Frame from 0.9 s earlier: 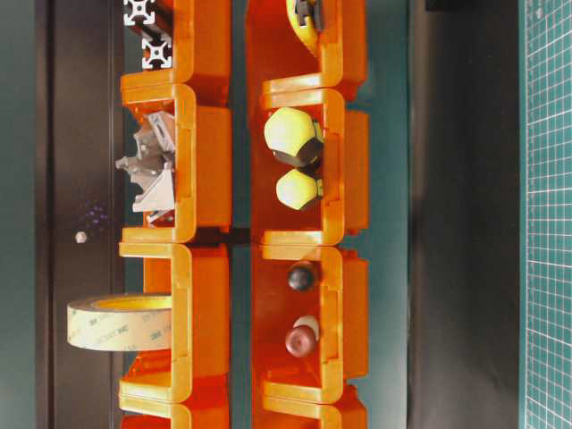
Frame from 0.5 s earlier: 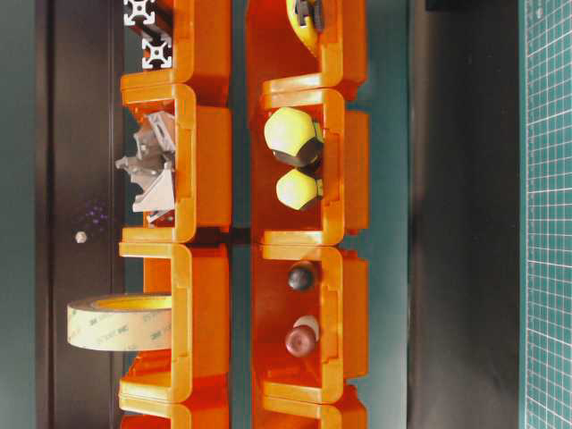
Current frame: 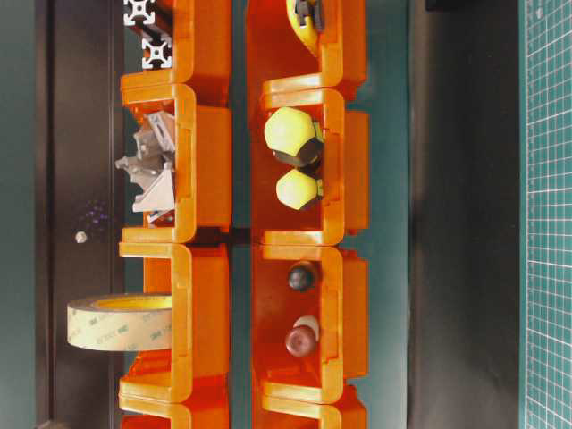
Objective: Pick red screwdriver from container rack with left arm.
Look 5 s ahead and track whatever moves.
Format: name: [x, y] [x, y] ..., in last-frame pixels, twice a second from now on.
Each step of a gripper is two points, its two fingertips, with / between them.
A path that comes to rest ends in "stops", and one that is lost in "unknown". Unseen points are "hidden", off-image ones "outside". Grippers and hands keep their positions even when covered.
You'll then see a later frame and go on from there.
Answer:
red and white screwdriver: [305, 332] [305, 332] [305, 332] [305, 332] [305, 332] [305, 332] [305, 332] [274, 339] [188, 360] [101, 382] [214, 333]
black two-finger gripper: outside outside [211, 336]/[218, 342] [254, 327]/[261, 331] [257, 324]/[291, 331] [263, 328]/[342, 341] [282, 329]/[346, 339] [290, 332]/[333, 339] outside outside outside

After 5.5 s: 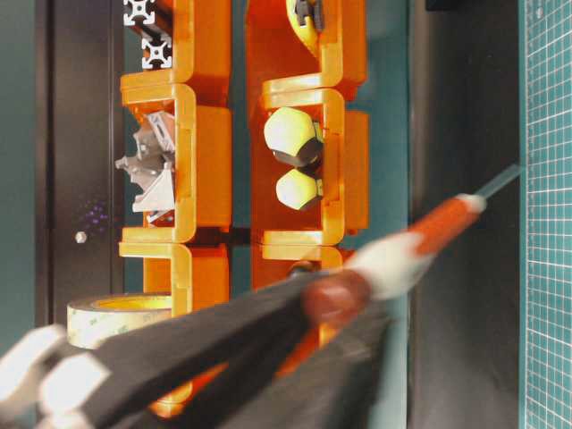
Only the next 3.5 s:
red and white screwdriver: [405, 256] [458, 219] [467, 211] hidden hidden hidden hidden hidden
black two-finger gripper: [334, 275]/[386, 299] [396, 231]/[443, 250] [406, 220]/[450, 237] [401, 206]/[525, 238] [232, 270]/[285, 286] outside outside outside

